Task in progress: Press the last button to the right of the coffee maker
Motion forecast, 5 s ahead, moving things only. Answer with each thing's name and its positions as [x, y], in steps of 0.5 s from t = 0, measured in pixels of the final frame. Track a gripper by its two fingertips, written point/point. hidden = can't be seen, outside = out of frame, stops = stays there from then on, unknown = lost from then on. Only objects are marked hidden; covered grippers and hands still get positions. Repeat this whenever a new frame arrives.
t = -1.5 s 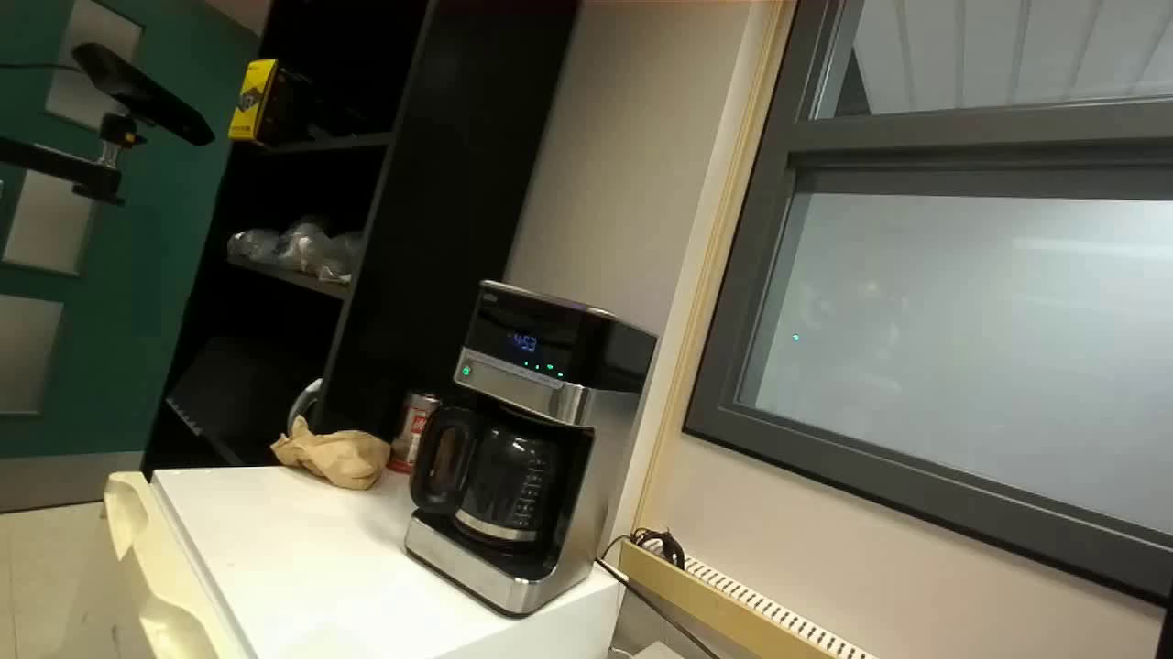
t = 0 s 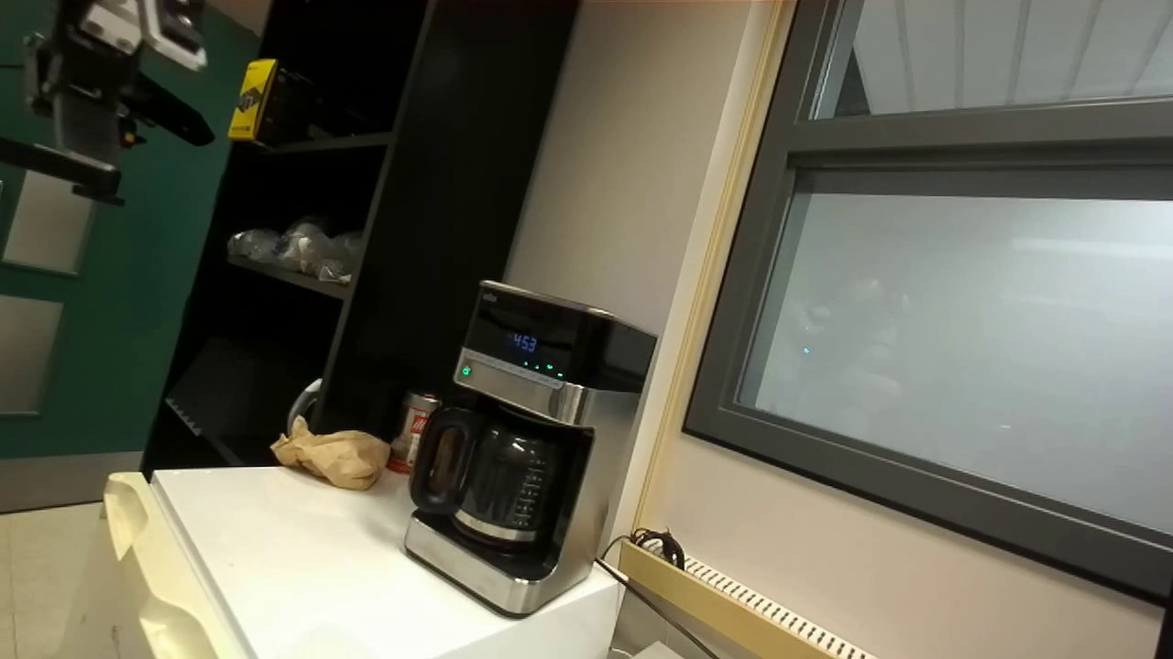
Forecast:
robot gripper: [191, 62]/[92, 161] [360, 192]/[317, 224] [442, 260]/[430, 268] [489, 305]/[478, 312] [519, 342]/[510, 348] [536, 369]/[527, 374] [545, 380]/[535, 385] [548, 386]/[538, 392] [548, 392]/[537, 398] [548, 390]/[537, 396] [552, 372]/[543, 377]

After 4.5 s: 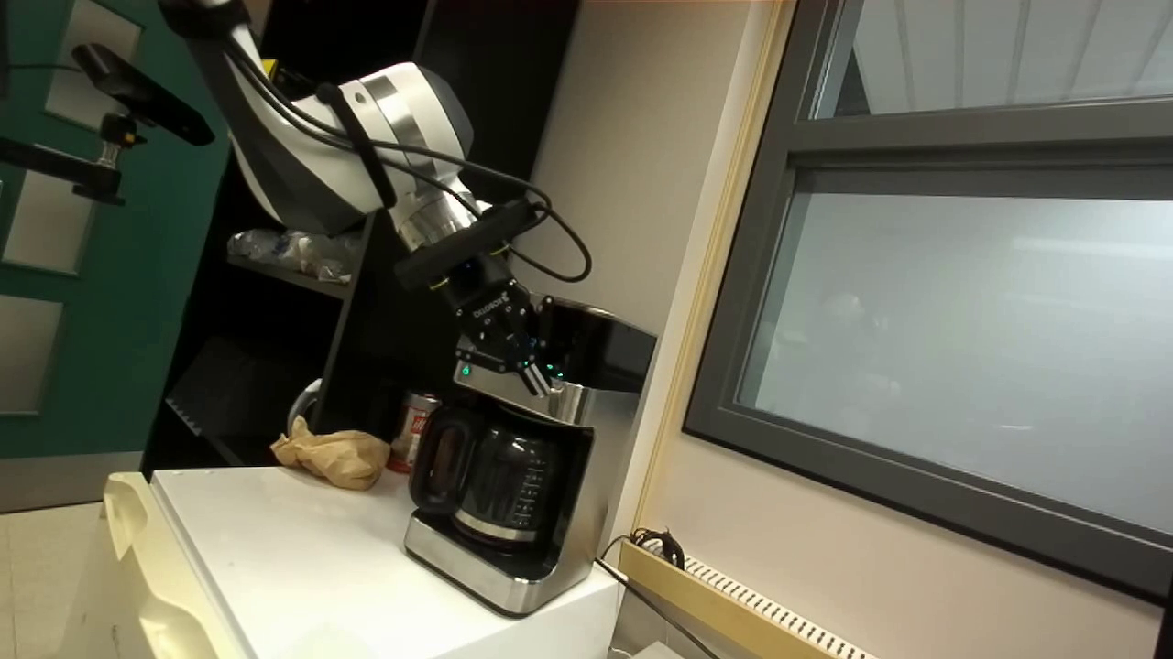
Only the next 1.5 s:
robot gripper: [548, 390]/[537, 395] [550, 372]/[540, 377] [522, 373]/[510, 379] [483, 355]/[472, 362]

